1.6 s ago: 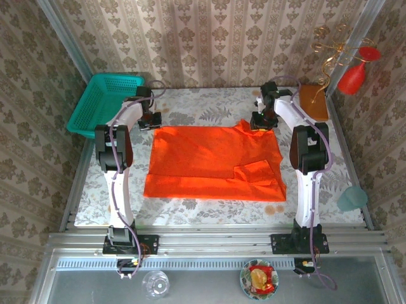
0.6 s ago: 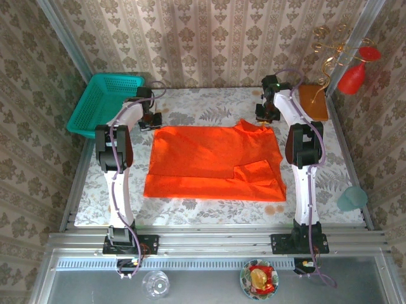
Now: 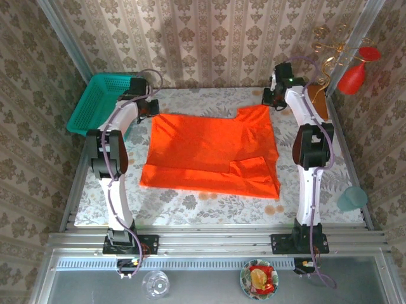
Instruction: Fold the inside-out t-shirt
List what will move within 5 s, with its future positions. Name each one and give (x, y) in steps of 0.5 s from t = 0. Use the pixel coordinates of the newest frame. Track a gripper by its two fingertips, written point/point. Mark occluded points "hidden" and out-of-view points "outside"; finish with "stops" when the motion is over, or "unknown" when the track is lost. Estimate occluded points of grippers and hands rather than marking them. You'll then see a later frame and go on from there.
orange t-shirt: (213, 153) (212, 159) (211, 164) stops
robot's left gripper: (154, 112)/(154, 112) (149, 119)/(149, 119) (145, 133)/(145, 133) (148, 150)/(148, 149) (141, 152)/(145, 150) (155, 155)/(158, 155) (153, 161)/(156, 160) (189, 152)/(193, 152) (227, 160)/(232, 161) (223, 163)/(228, 163) (222, 161)/(228, 161)
robot's right gripper: (267, 103)/(267, 103) (267, 112)/(267, 113) (270, 138)/(270, 138) (272, 162)/(272, 162) (268, 165)/(274, 167) (242, 156)/(251, 157) (233, 170)/(240, 171) (255, 166)/(264, 168) (265, 170)/(271, 174) (249, 155)/(254, 158) (240, 173)/(245, 176)

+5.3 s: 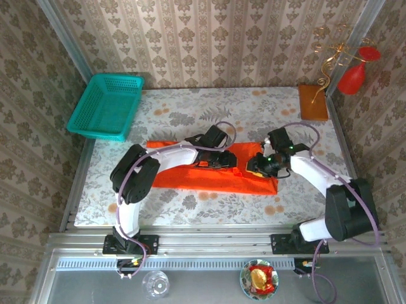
robot's left gripper: (229, 165)/(235, 165) (233, 171)/(239, 170) (234, 172)/(236, 172) (235, 171)/(236, 171) (235, 168)/(235, 168) (232, 174)/(234, 174) (227, 169)/(230, 169) (186, 155)/(186, 155) (164, 151)/(164, 151) (163, 151)/(163, 151) (161, 145)/(162, 144)
robot's right gripper: (248, 170)/(254, 172) (263, 174)/(269, 178) (264, 177)/(270, 181) (266, 177)/(266, 177) (267, 174)/(268, 174) (265, 186)/(267, 188) (270, 161)/(278, 165) (272, 153)/(277, 155) (270, 152)/(275, 154) (275, 151)/(279, 153) (266, 138)/(270, 141)

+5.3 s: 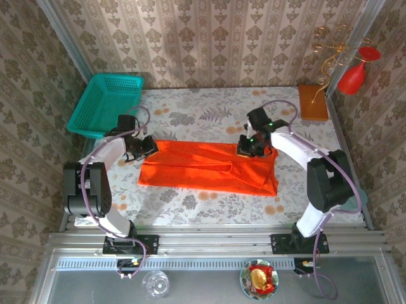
orange t-shirt: (209, 167) (209, 167) (210, 167) (209, 167) (209, 167) (209, 167) (209, 167) (214, 166) (226, 165) (238, 165) (234, 165)
robot's left gripper: (156, 151)/(157, 151) (151, 161)/(152, 160) (150, 159)/(151, 159) (152, 161)/(152, 161) (150, 153)/(150, 153) (162, 154)/(162, 154) (158, 157)/(158, 157) (158, 154)/(158, 154) (156, 155)/(157, 155) (157, 166)/(158, 166) (175, 169)/(175, 169)
robot's right gripper: (240, 153)/(241, 154) (229, 169)/(229, 169) (230, 165)/(230, 165) (233, 170)/(233, 170) (234, 165)/(240, 166) (245, 177)/(253, 179) (259, 168)/(268, 170) (265, 169)/(275, 171) (271, 171)/(274, 171) (296, 158)/(296, 158) (267, 153)/(267, 153)

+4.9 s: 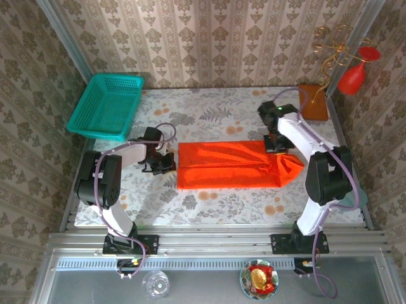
orange t-shirt: (238, 165) (219, 165) (211, 166) (211, 165) (211, 165) (211, 165) (211, 165) (209, 164) (206, 162) (204, 163) (207, 174)
robot's left gripper: (174, 170)/(174, 170) (175, 169)/(175, 169) (175, 169)/(175, 169) (175, 169)/(176, 169) (174, 169)/(174, 169) (171, 162)/(172, 162) (198, 176)/(199, 176) (191, 181)/(192, 181) (182, 171)/(183, 171) (178, 160)/(178, 160) (180, 153)/(181, 152)
robot's right gripper: (281, 153)/(281, 153) (225, 157)/(225, 157) (197, 161)/(197, 161) (192, 159)/(193, 159) (187, 157)/(196, 157) (196, 153)/(204, 153) (194, 151)/(198, 152) (188, 142)/(193, 144) (223, 143)/(227, 144) (228, 173)/(232, 175) (225, 193)/(229, 195)

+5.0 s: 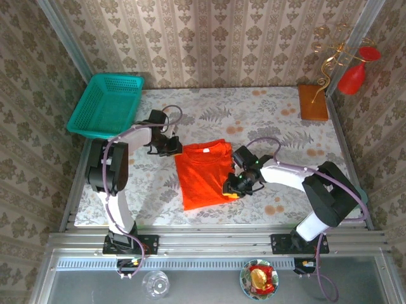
robot's left gripper: (180, 153)/(181, 153) (174, 158)/(179, 156) (174, 161)/(180, 159) (176, 162)/(179, 160) (182, 154)/(182, 154) (186, 155)/(188, 154) (179, 149)/(185, 147) (181, 149)/(189, 148) (178, 149)/(188, 149) (177, 152)/(188, 151) (180, 153)/(186, 153)
robot's right gripper: (225, 194)/(229, 195) (233, 161)/(238, 163) (233, 161)/(238, 163) (234, 163)/(239, 164) (234, 162)/(239, 164) (234, 164)/(239, 165) (235, 165)/(240, 167) (235, 166)/(240, 167) (236, 167)/(241, 168) stops

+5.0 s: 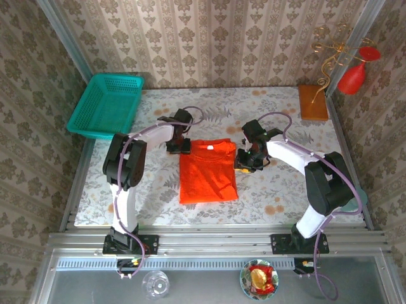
robot's left gripper: (180, 153)/(186, 153) (189, 151)/(190, 151) (188, 151)/(190, 151) (188, 151)/(190, 151) (188, 151)/(190, 151) (188, 151)/(190, 151) (188, 151)/(190, 151) (188, 151)/(190, 151) (187, 152)/(190, 152) stops
robot's right gripper: (237, 169)/(242, 170) (239, 168)/(243, 169) (234, 153)/(241, 155) (232, 148)/(233, 148) (230, 147)/(236, 149) (232, 150)/(239, 152) (226, 148)/(227, 148) (226, 146)/(234, 148) (228, 148)/(235, 150) stops

